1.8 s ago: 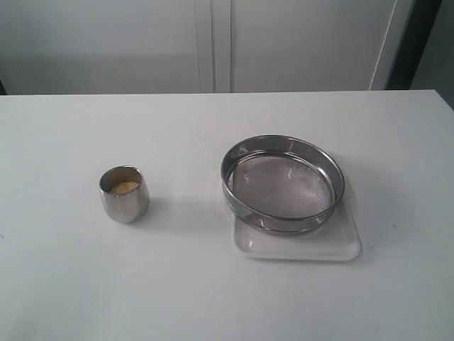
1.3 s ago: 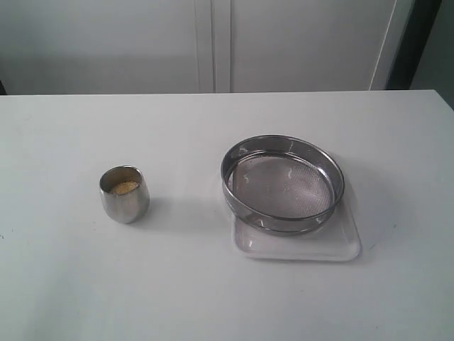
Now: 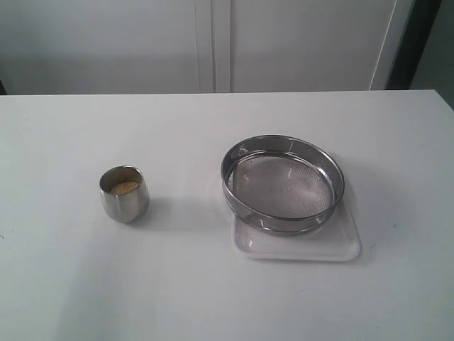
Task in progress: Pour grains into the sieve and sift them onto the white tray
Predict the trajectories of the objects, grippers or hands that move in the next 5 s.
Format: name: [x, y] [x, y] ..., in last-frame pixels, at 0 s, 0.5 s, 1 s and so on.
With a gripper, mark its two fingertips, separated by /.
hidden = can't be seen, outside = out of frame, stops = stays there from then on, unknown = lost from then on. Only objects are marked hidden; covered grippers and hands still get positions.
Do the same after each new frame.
robot's left gripper: outside outside/[9, 81] [6, 88]/[63, 91] [44, 104]/[95, 115] [87, 116]/[133, 130] [101, 144]/[144, 158] [121, 131]/[163, 148] [122, 150]/[164, 163] [125, 168]/[166, 181] [125, 171]/[163, 184] [127, 171]/[160, 182]

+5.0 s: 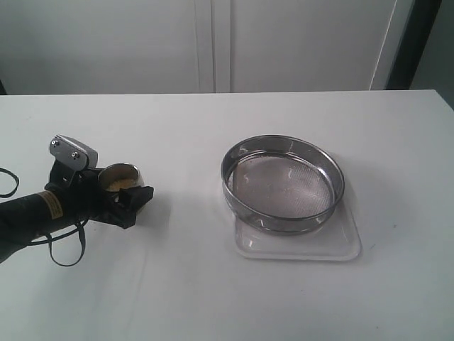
small steel cup: [123, 192] [119, 192] [114, 169] [117, 143] [151, 122] [185, 101] [212, 106] [237, 112] [244, 134] [246, 152] [245, 157]
yellow grains: [122, 188] [119, 189] [114, 167] [116, 141] [150, 121] [187, 99] [216, 105] [243, 112] [252, 132] hidden hidden
robot's left gripper: [127, 171]/[160, 182] [124, 170]/[158, 183] [120, 145]/[156, 161] [114, 117]/[152, 135] [160, 96]/[199, 120] [192, 66]/[234, 93] [216, 67]/[259, 95] [249, 87]/[289, 120] [255, 103]/[286, 145] [264, 116]/[285, 164] [268, 126]/[280, 177]

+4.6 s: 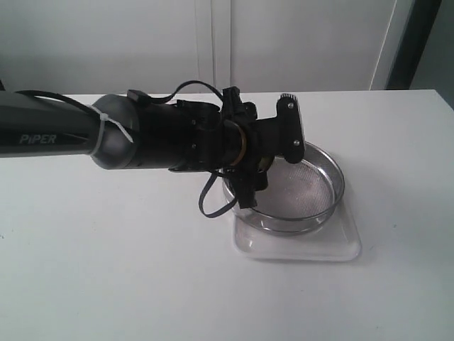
small steel cup: [246, 156] [245, 157] [251, 152] [255, 150] [256, 148] [257, 146] [258, 144] [261, 141] [262, 136] [263, 133] [261, 129]
robot's left gripper: [267, 123]/[285, 172] [268, 126]/[279, 177] [274, 113]/[281, 164] [280, 120]/[280, 171] [284, 122]/[275, 173] [289, 123]/[273, 172] [297, 118]/[272, 163] [302, 125]/[270, 163] [304, 121]/[265, 153] [307, 120]/[267, 149] [304, 119]/[262, 144]

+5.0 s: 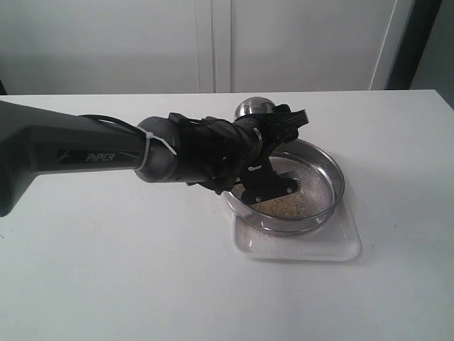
small steel cup: [261, 129] [277, 122] [281, 122] [289, 116] [296, 110] [300, 104] [298, 100] [294, 93] [256, 81] [201, 77] [150, 83]
robot's left gripper: [304, 119]/[262, 144] [326, 114]/[280, 136] [330, 113]/[284, 137] [335, 113]/[290, 138] [349, 99]/[296, 113] [357, 105]/[304, 117] [339, 76]/[327, 134] [312, 49]/[342, 102] [274, 45]/[317, 87] [204, 49]/[251, 81] [148, 58]/[198, 83]

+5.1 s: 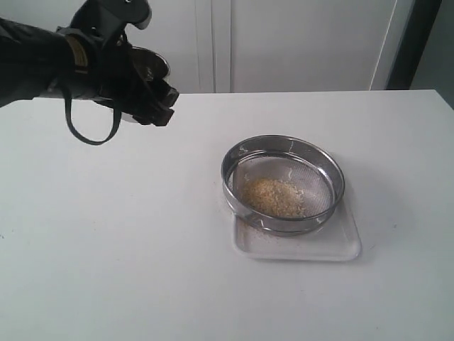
small steel cup: [140, 85] [104, 97] [97, 114] [94, 133] [98, 151] [104, 166] [107, 180] [107, 183] stops
robot's left gripper: [138, 57]/[188, 81] [101, 72]/[152, 81] [89, 91]/[138, 88] [81, 119]/[127, 112] [89, 139]/[134, 132] [98, 154]/[140, 146] [100, 167]/[142, 160] [101, 171]/[143, 165] [98, 179]/[144, 172] [92, 179]/[141, 174] [74, 196]/[127, 192]

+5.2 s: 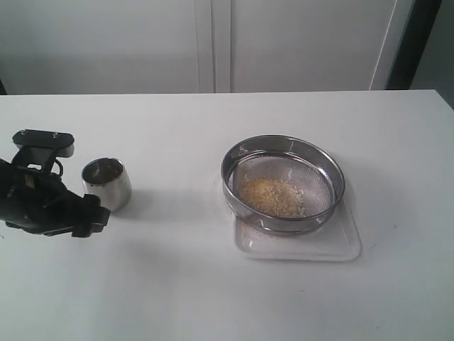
robot's left gripper: [64, 215]/[115, 212] [60, 233]/[63, 233] [48, 232]/[51, 232] [4, 227]/[7, 227] outside outside stops
robot's right gripper: outside outside outside outside outside outside outside outside outside [384, 155]/[390, 153] [312, 160]/[350, 153]

